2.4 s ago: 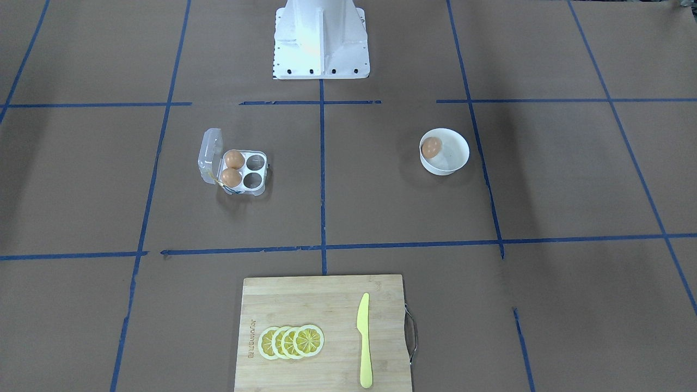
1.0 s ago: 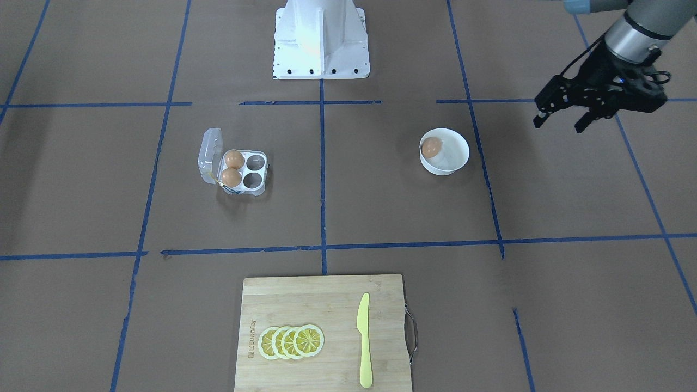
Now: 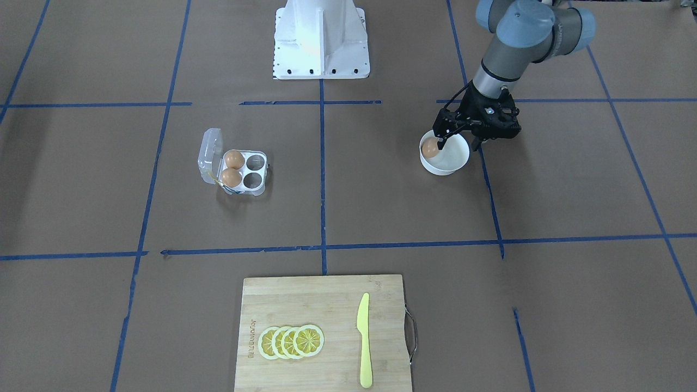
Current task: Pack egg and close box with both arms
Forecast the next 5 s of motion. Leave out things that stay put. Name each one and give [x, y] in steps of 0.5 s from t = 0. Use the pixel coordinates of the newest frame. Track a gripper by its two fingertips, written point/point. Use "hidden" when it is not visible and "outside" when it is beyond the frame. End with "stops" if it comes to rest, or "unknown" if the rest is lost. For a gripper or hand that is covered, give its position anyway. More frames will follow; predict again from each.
brown egg: [431, 147] [431, 147] [432, 147] [437, 148] [441, 148] [441, 148] [442, 132] [379, 137] [329, 145] [297, 152] [265, 159]
robot's left gripper: [471, 150]/[440, 148] [459, 149]/[430, 147] [454, 150]/[426, 149] [453, 152]/[427, 150] [453, 152]/[427, 151] [449, 153]/[431, 152] [449, 142]/[432, 141] [396, 136]/[376, 133] [300, 156]/[282, 150] [253, 163]/[234, 157] [257, 168]/[227, 158]

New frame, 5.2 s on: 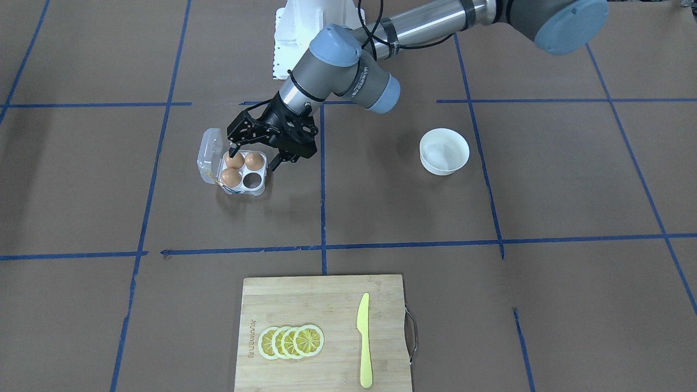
robot's left gripper: [268, 169]/[231, 155] [322, 168]/[283, 157] [410, 171]/[365, 163] [564, 190]/[511, 181] outside/[641, 201] outside/[667, 203] outside/[679, 201] outside/[690, 195] outside outside outside
robot's right gripper: outside outside outside [105, 160]/[95, 161] [186, 147]/[186, 147] [263, 150]/[263, 150] [297, 144]/[286, 146] [223, 155]/[178, 153] [86, 163]/[32, 163] outside outside

